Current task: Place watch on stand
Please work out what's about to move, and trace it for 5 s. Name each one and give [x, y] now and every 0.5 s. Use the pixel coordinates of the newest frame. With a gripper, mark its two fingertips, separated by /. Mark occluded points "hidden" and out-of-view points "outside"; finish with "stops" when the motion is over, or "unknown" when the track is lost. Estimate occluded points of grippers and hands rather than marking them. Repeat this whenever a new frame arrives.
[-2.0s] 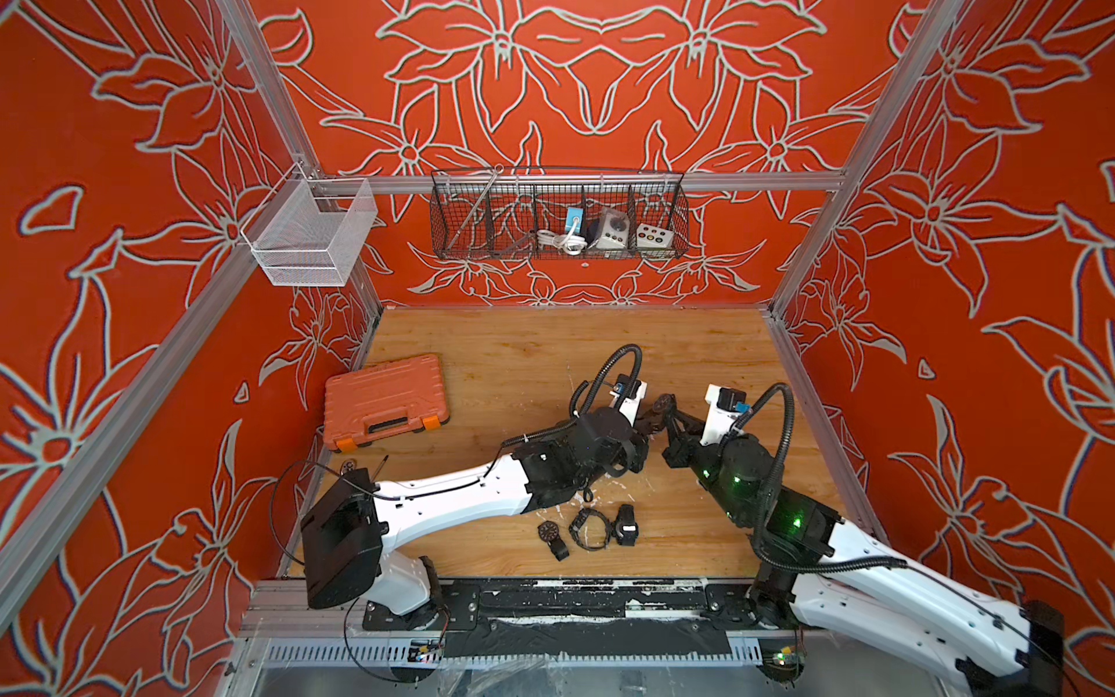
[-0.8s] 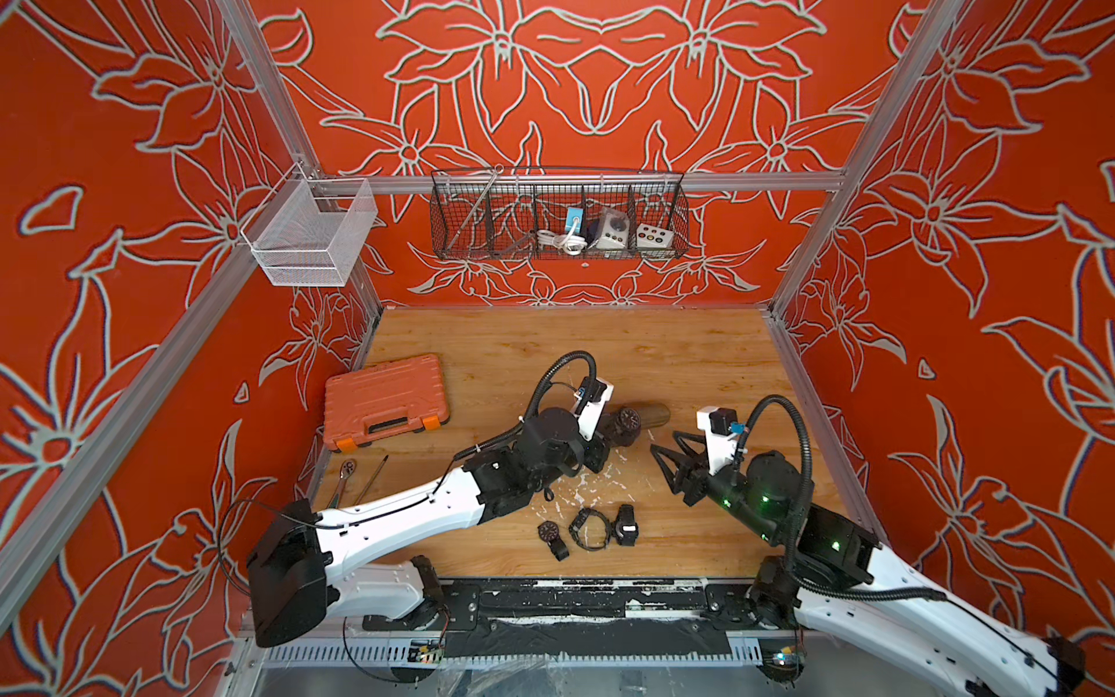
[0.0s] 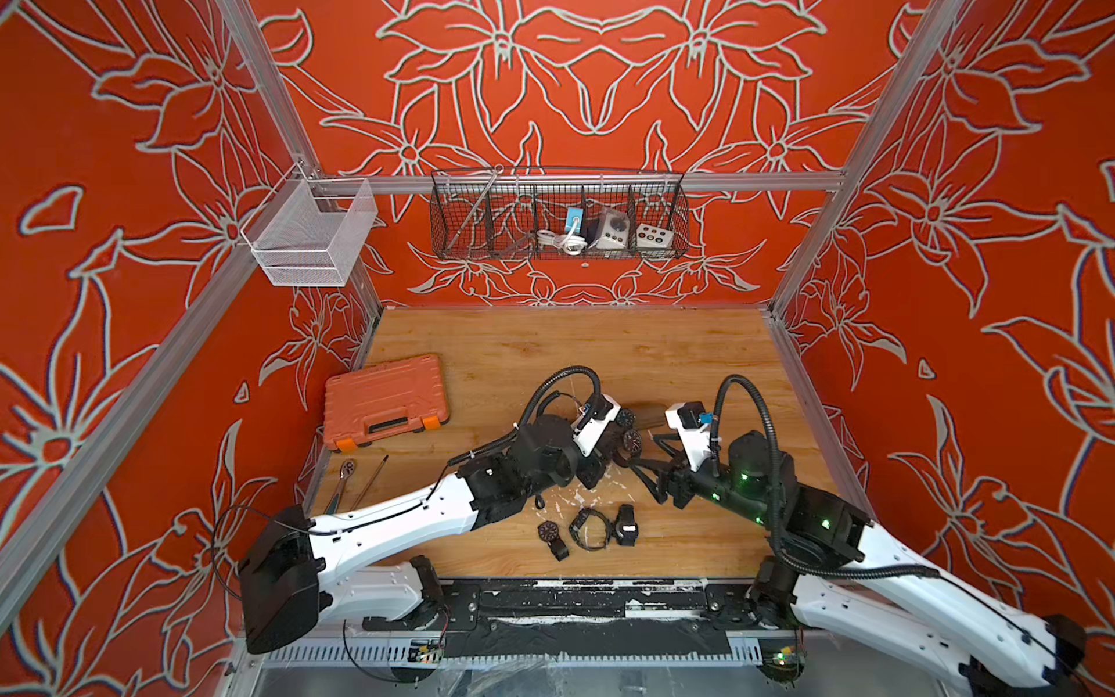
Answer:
black round-dial watch: [625, 444] [627, 454] [628, 456] [629, 458] [631, 456] [657, 429] [671, 415] [675, 410] [676, 406] [672, 408] [666, 410]
left gripper: [620, 432]/[627, 439] [622, 438]/[627, 445] [623, 440]/[628, 447] [623, 442]/[629, 450] [621, 440]/[628, 450] [593, 436]/[603, 446] [566, 426]/[571, 434] stops
right gripper: [629, 462]/[655, 437] [628, 459]/[646, 437] [625, 457]/[640, 441] [624, 458]/[634, 447] [627, 455]/[634, 448] [651, 429]/[656, 421] [666, 415]/[670, 407] [670, 411]/[673, 402] [672, 408]/[674, 399] [667, 410]/[669, 401] [661, 412]/[663, 403]

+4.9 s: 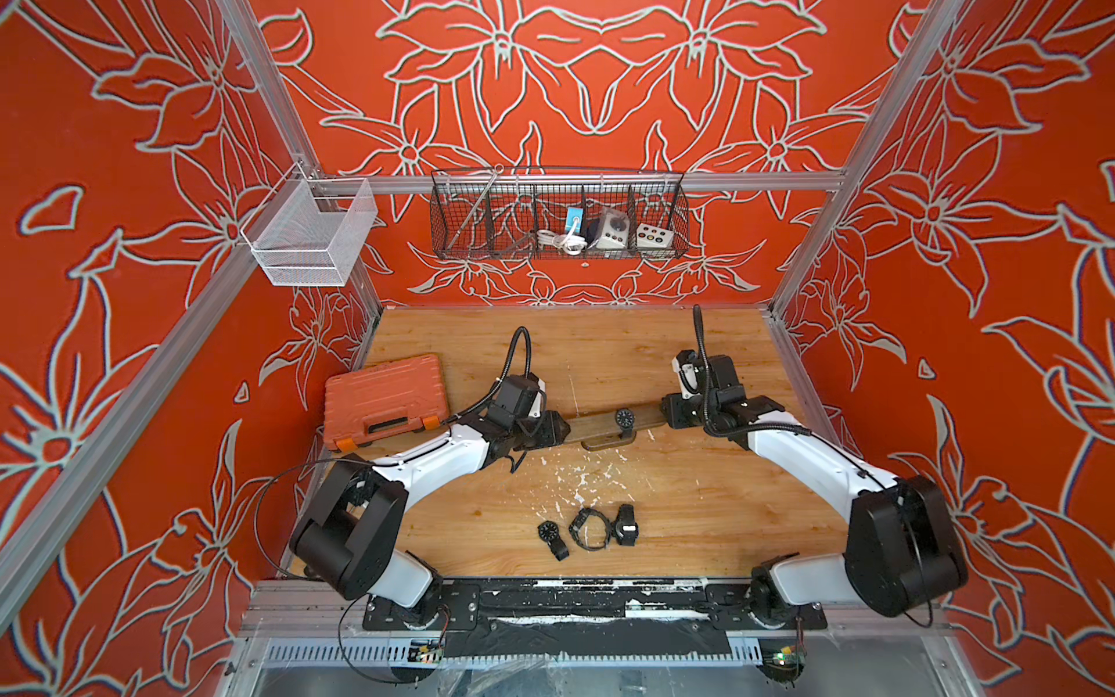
black round-dial watch: [667, 409] [664, 413] [663, 415] [659, 416] [654, 418] stops
right gripper: [662, 411]/[664, 403] [659, 413]/[660, 404] [660, 415]/[661, 406] [655, 416]/[656, 407] [649, 418]/[651, 409] [643, 418]/[644, 409] stops

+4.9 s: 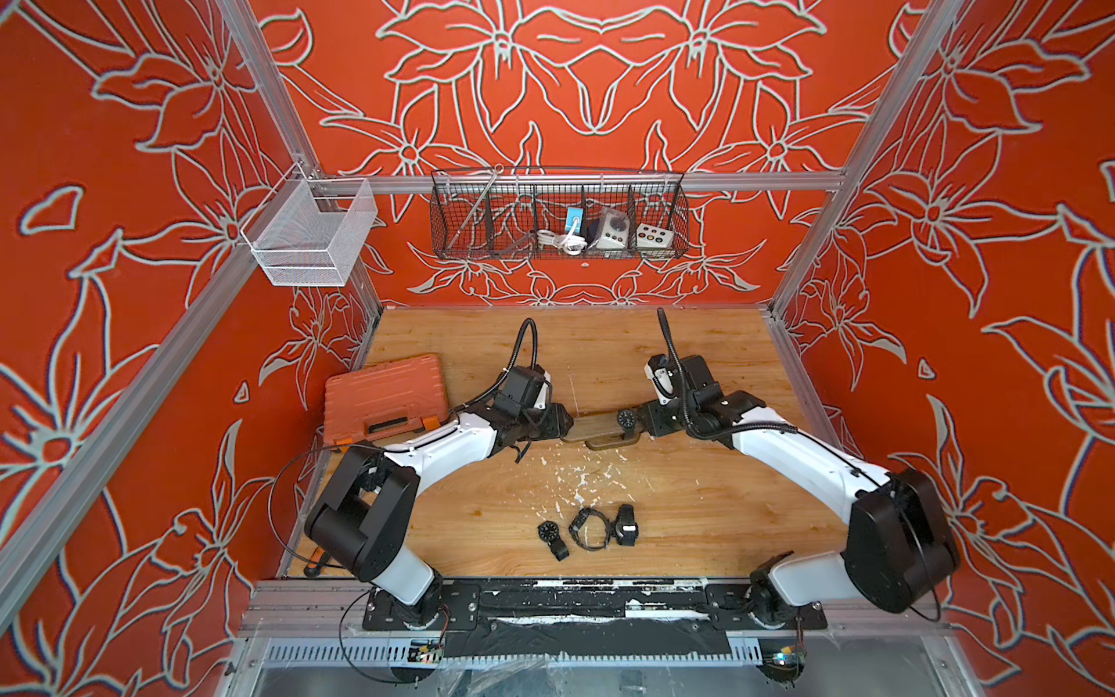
left gripper: [570, 416]/[571, 429] [564, 409]/[566, 427] [524, 451]/[524, 467] [513, 455]/[513, 476] [490, 459]/[493, 488] [476, 458]/[483, 491] [465, 458]/[474, 493] stops
right gripper: [639, 420]/[643, 406] [639, 423]/[643, 406] [638, 446]/[648, 432] [615, 471]/[627, 458] [573, 510]/[586, 498] [550, 522]/[563, 509] [530, 531]/[547, 519] [524, 533]/[547, 524] [529, 534]/[549, 527] [536, 535]/[550, 528] [539, 531]/[549, 524]

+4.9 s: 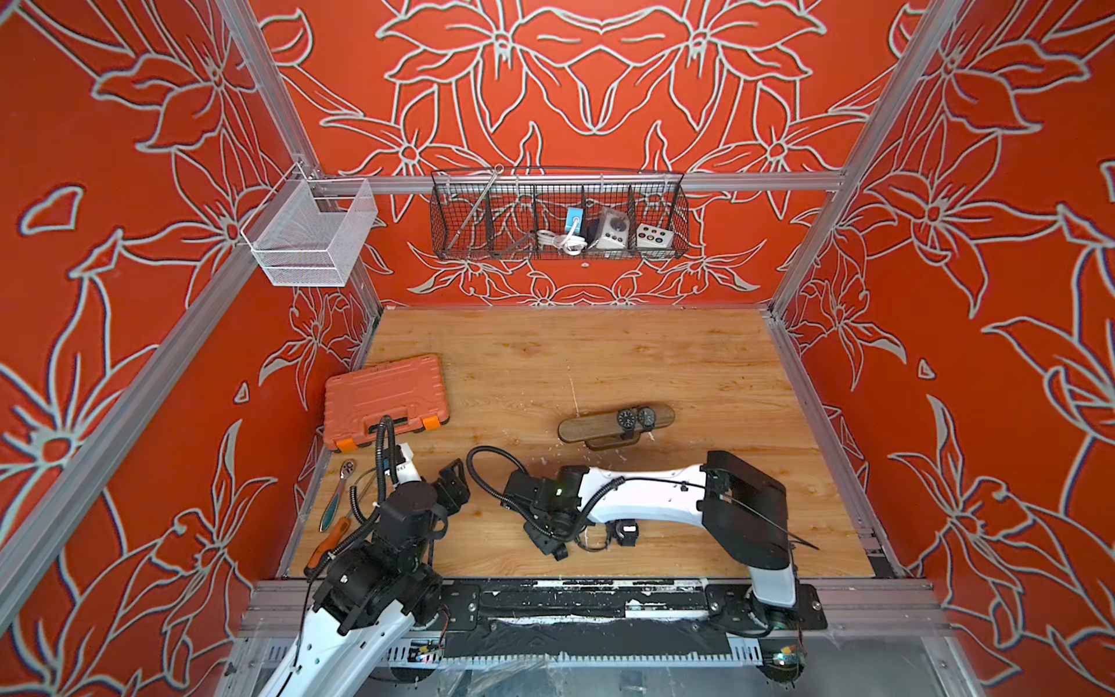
black round-dial watch: [552, 538] [550, 520] [557, 495] [601, 462] [606, 465] [601, 468] [595, 461] [591, 453] [596, 458] stops
left gripper: [460, 458]/[469, 495] [467, 457]/[473, 493] [484, 457]/[486, 490] [542, 460]/[535, 476] [575, 470]/[571, 477] [587, 459]/[588, 467] [592, 445]/[595, 453] [590, 437]/[594, 444] [593, 441]/[596, 448] stops
right gripper: [538, 535]/[549, 528] [539, 516]/[550, 509] [549, 488]/[559, 481] [594, 453]/[601, 444] [601, 458]/[608, 450] [602, 463]/[609, 452] [601, 466]/[610, 450] [601, 465]/[618, 445] [605, 464]/[623, 443] [605, 464]/[619, 445] [599, 462]/[613, 447]

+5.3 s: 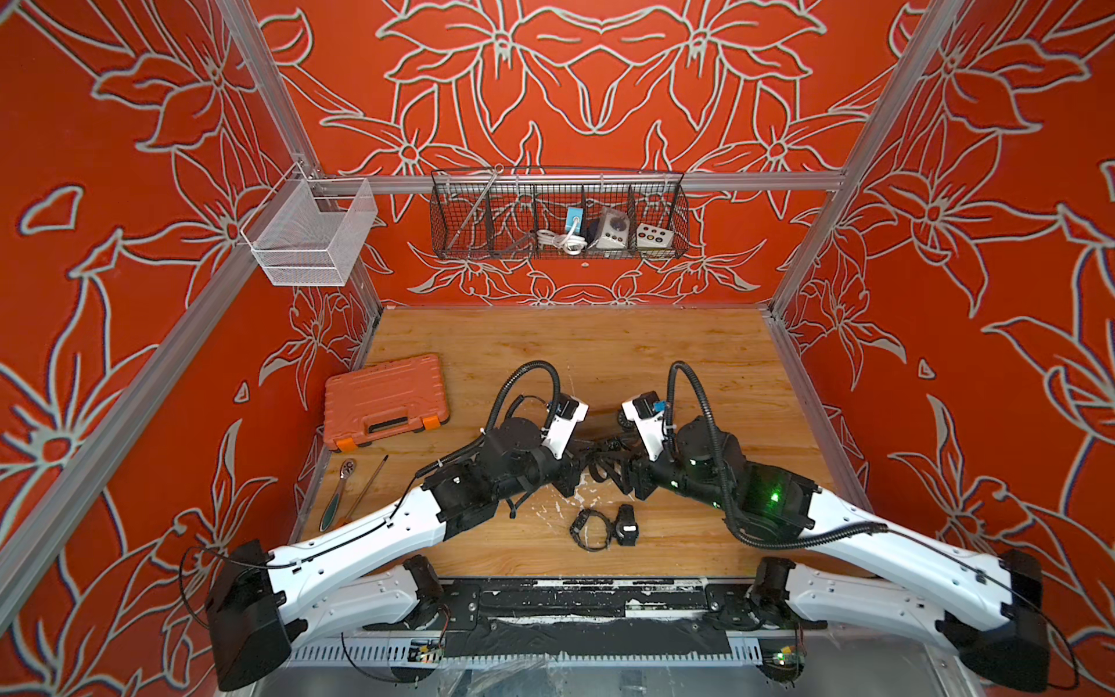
black round-dial watch: [599, 464] [599, 464] [599, 455] [617, 447] [649, 419] [680, 403] [685, 403] [680, 409] [679, 412] [674, 414] [670, 415]
left gripper: [596, 446]/[599, 453] [596, 446]/[599, 453] [582, 439]/[589, 450] [564, 434]/[573, 438] [543, 422]/[547, 432] [554, 420]/[557, 432] [564, 421]/[568, 433] [567, 421]/[570, 432] [568, 418]/[571, 429] stops
right gripper: [598, 460]/[610, 448] [599, 458]/[606, 451] [599, 453]/[606, 446] [612, 443]/[618, 435] [640, 417]/[645, 408] [674, 404]/[677, 395] [680, 402]/[683, 392] [674, 405]/[678, 394] [673, 407]/[676, 396] [668, 408]/[672, 398] [662, 410]/[666, 399]

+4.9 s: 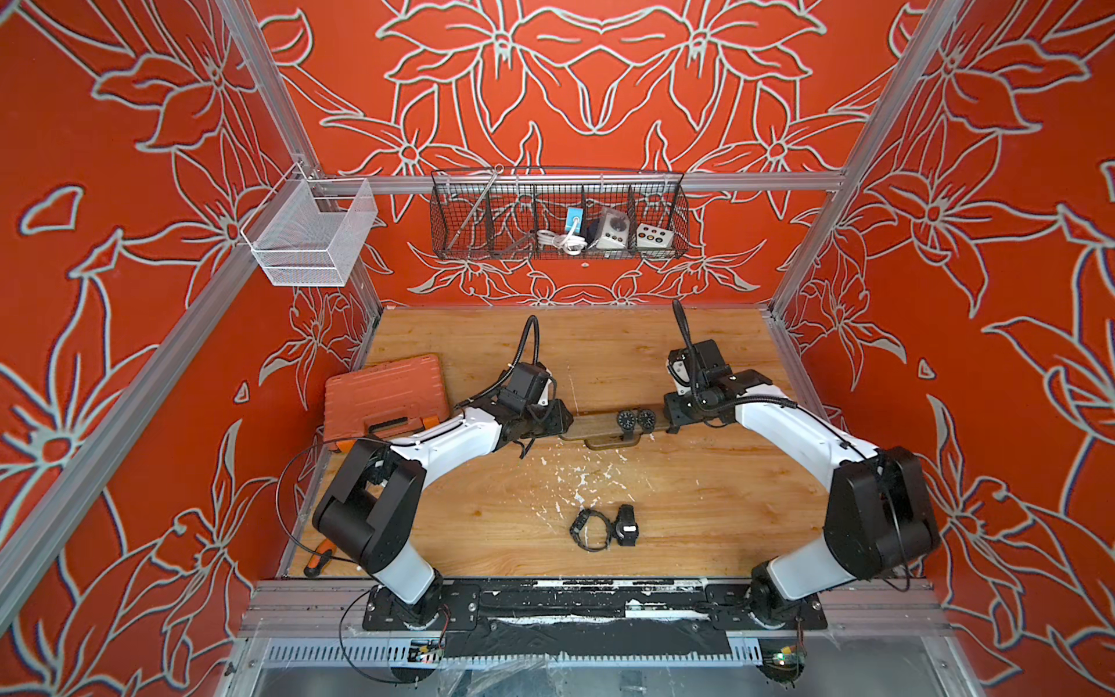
left gripper: [571, 415]/[573, 425] [573, 409]/[575, 420] [572, 409]/[574, 421] [568, 409]/[570, 424] [555, 413]/[556, 432] [519, 434]/[519, 457] [510, 474]/[507, 493] [517, 491]/[512, 509] stops
right gripper: [664, 409]/[667, 399] [657, 411]/[660, 401] [656, 414]/[659, 403] [658, 417]/[661, 402] [659, 423]/[663, 404] [653, 441]/[662, 422] [634, 495]/[646, 479] [617, 526]/[629, 512] [617, 528]/[629, 516] [618, 527]/[628, 517] [628, 510]/[637, 500]

